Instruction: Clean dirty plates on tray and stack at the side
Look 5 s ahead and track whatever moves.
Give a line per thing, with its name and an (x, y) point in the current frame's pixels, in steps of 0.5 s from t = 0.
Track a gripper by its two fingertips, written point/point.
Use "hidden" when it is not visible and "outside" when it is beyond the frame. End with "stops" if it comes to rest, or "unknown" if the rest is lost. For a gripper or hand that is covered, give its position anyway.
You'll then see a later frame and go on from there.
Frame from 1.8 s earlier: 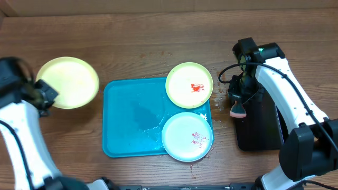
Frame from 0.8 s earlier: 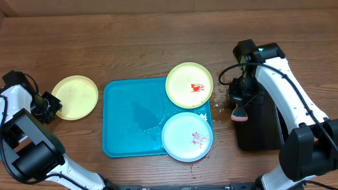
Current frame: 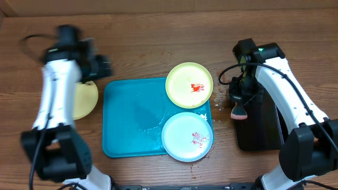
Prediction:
yellow plate: (189, 85) (189, 85) (189, 85) (189, 86) (189, 88) (178, 89) (169, 91) (165, 93) (167, 96) (168, 99) (169, 99)
pink and green sponge: (239, 112) (238, 112) (238, 113) (237, 113) (237, 113) (223, 109) (194, 98) (175, 96) (170, 102) (166, 107) (182, 102)
robot's left gripper: (95, 76)/(112, 70) (156, 80)/(171, 81) (164, 84)/(173, 85) (167, 84)/(173, 84) (170, 84)/(170, 84) (146, 91)/(146, 91) (139, 90)/(139, 90) (144, 94)/(144, 94) (146, 97)/(146, 97) stops
robot's right gripper: (241, 105)/(241, 105) (241, 105)/(241, 105) (239, 105)/(239, 105) (239, 105)/(239, 105) (239, 106)/(239, 106) (236, 103)/(236, 103) (195, 90)/(195, 90) (179, 88)/(180, 88) (173, 89)/(173, 89) (163, 103)/(163, 103) (191, 97)/(191, 97)

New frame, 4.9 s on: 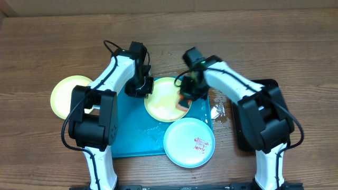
pink and green sponge: (183, 103) (178, 99) (162, 107) (166, 108) (170, 109) (165, 106) (180, 94) (184, 103) (172, 107) (175, 99) (181, 93)
robot's right gripper: (187, 100)/(187, 100) (176, 93)/(176, 93) (162, 101)/(162, 101) (187, 91)/(187, 91) (176, 101)/(176, 101) (163, 99)/(163, 99) (185, 93)/(185, 93) (186, 100)/(186, 100) (165, 106)/(165, 106) (179, 93)/(179, 93) (182, 88)/(182, 88)

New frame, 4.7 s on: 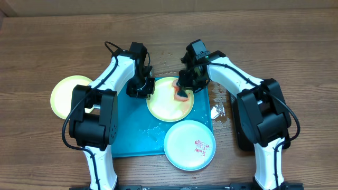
pink and green sponge: (180, 92) (181, 93) (184, 94) (188, 99) (184, 105) (173, 106) (179, 95) (185, 98) (188, 98) (182, 91) (178, 95)
robot's right gripper: (183, 89)/(183, 89) (181, 87)/(181, 87) (185, 87)/(185, 87) (191, 94)/(191, 94) (182, 101)/(182, 101) (168, 103)/(168, 103) (182, 89)/(182, 89) (192, 98)/(193, 98) (191, 95)/(191, 95) (182, 84)/(182, 84) (174, 93)/(174, 92)

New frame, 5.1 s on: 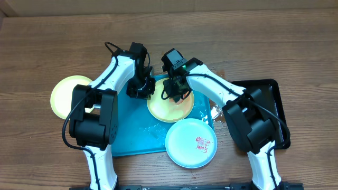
yellow plate: (171, 100) (171, 100) (175, 98) (176, 96) (175, 97) (166, 95) (148, 86) (139, 83) (137, 82) (141, 82) (145, 81)
pink and green sponge: (178, 97) (181, 105) (189, 101) (191, 95) (206, 90) (220, 90) (227, 96) (228, 102) (227, 104) stops
robot's left gripper: (149, 99)/(149, 99) (149, 99)/(149, 99) (152, 100)/(152, 100) (154, 100)/(154, 100) (152, 100)/(152, 100) (149, 97)/(149, 97) (124, 84)/(125, 84) (117, 83)/(117, 83) (115, 74)/(115, 74) (121, 64)/(121, 64) (123, 67)/(123, 67)
robot's right gripper: (174, 94)/(174, 94) (177, 103)/(177, 103) (195, 94)/(195, 94) (193, 87)/(193, 87) (195, 80)/(195, 80) (228, 79)/(228, 79) (233, 88)/(233, 88) (234, 99)/(234, 99) (231, 97)/(231, 97) (229, 96)/(230, 96) (229, 96)/(229, 96)

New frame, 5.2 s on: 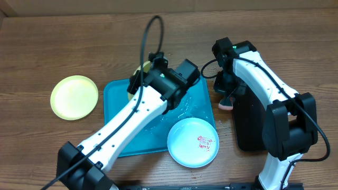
yellow plate: (146, 81) (139, 75) (96, 81) (71, 99) (72, 98) stops
robot's left gripper: (130, 80)/(130, 80) (114, 81)/(115, 81) (80, 101)/(80, 101) (63, 122)/(63, 122) (62, 120)/(62, 119) (63, 120)/(64, 115) (65, 115)/(71, 102) (124, 94)/(139, 92) (162, 128)/(175, 130) (163, 147)/(176, 147) (172, 145)/(172, 145)

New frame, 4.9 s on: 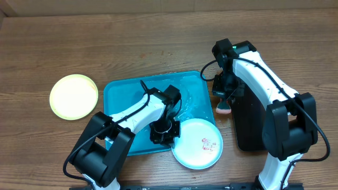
light blue plate: (197, 144) (176, 118) (172, 112) (172, 112) (173, 111) (173, 110) (174, 109) (172, 111) (172, 113) (172, 115) (171, 117)
pink and green sponge: (223, 107) (223, 107) (218, 105) (187, 108) (166, 112) (175, 122) (189, 114) (173, 114) (177, 111) (176, 115) (160, 123)
robot's left gripper: (172, 147)/(173, 147) (154, 125)/(154, 125) (150, 118)/(150, 118) (150, 116)/(150, 116) (150, 116)/(150, 116) (151, 115)/(151, 115) (151, 116)/(152, 116) (149, 118)/(149, 118) stops
robot's right gripper: (226, 101)/(226, 101) (226, 100)/(226, 100) (217, 98)/(217, 98) (171, 101)/(171, 101) (166, 110)/(166, 110) (178, 120)/(178, 120) (192, 110)/(192, 110) (165, 113)/(165, 113) (185, 103)/(185, 103) (180, 111)/(180, 111) (158, 119)/(158, 119)

